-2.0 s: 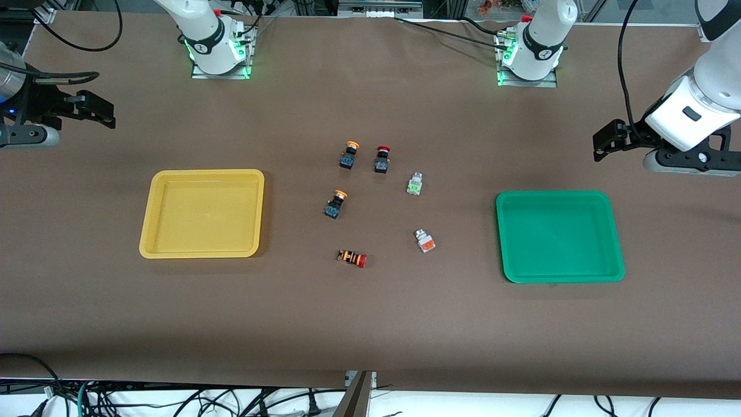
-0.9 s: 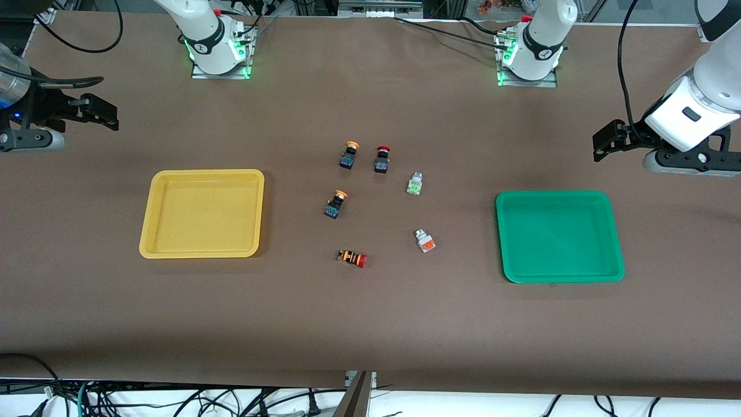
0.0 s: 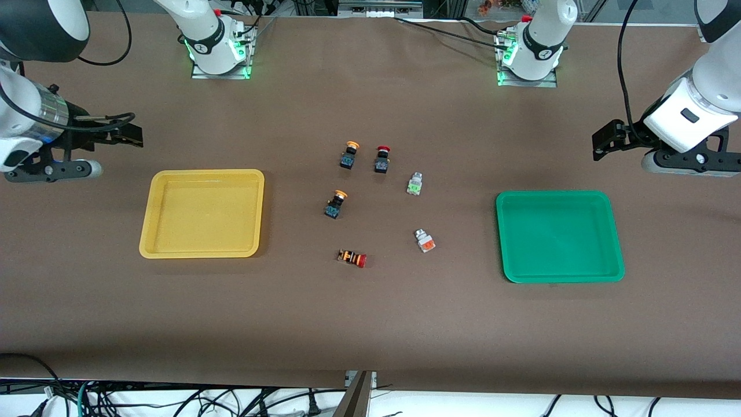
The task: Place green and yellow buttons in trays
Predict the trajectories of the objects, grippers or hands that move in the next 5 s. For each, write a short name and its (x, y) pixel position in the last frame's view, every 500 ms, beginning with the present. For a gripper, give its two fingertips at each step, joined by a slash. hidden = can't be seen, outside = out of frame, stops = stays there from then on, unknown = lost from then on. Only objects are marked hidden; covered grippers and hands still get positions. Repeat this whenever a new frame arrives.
robot's left gripper: (597, 156)/(644, 159) (562, 159)/(606, 164) (479, 199)/(516, 195) (437, 233)/(467, 220) (410, 242)/(435, 227) (415, 247)/(435, 236) (420, 249)/(431, 243) (489, 248)/(503, 246) (532, 246)/(546, 248) (526, 239)/(556, 244) (474, 205)/(509, 211)
robot's right gripper: (95, 146)/(139, 143) (129, 150)/(173, 145) (188, 161)/(228, 161) (275, 177)/(310, 181) (317, 164)/(347, 171) (332, 154)/(360, 160) (339, 156)/(358, 160) (338, 167)/(350, 169) (243, 201)/(258, 201) (179, 208)/(193, 208) (174, 212)/(191, 211)

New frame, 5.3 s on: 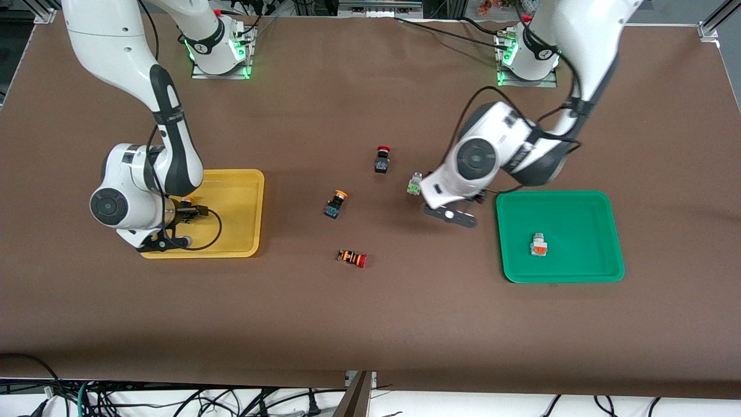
yellow-capped black button: (336, 204) (336, 204) (336, 204) (336, 204) (336, 204) hidden hidden hidden (230, 211) stops
white and green button: (415, 183) hidden hidden hidden hidden hidden hidden (572, 246) stops
robot's left gripper: (436, 188)/(468, 197) (402, 182)/(430, 191) (401, 179)/(428, 188) (414, 183)/(426, 187) (498, 217)/(512, 222) (578, 240)/(592, 246) (566, 242)/(592, 252) (593, 217)/(636, 228) (638, 172)/(691, 175) (625, 156)/(675, 157) (626, 156)/(676, 158)
robot's right gripper: (175, 217)/(202, 214) (223, 217)/(256, 214) (280, 206)/(311, 211) (311, 206)/(339, 215) (317, 209)/(343, 217) (320, 215)/(333, 218) (236, 225)/(250, 223) (220, 218)/(236, 216) (212, 223)/(243, 218) (190, 211)/(224, 205) (124, 145)/(166, 139)

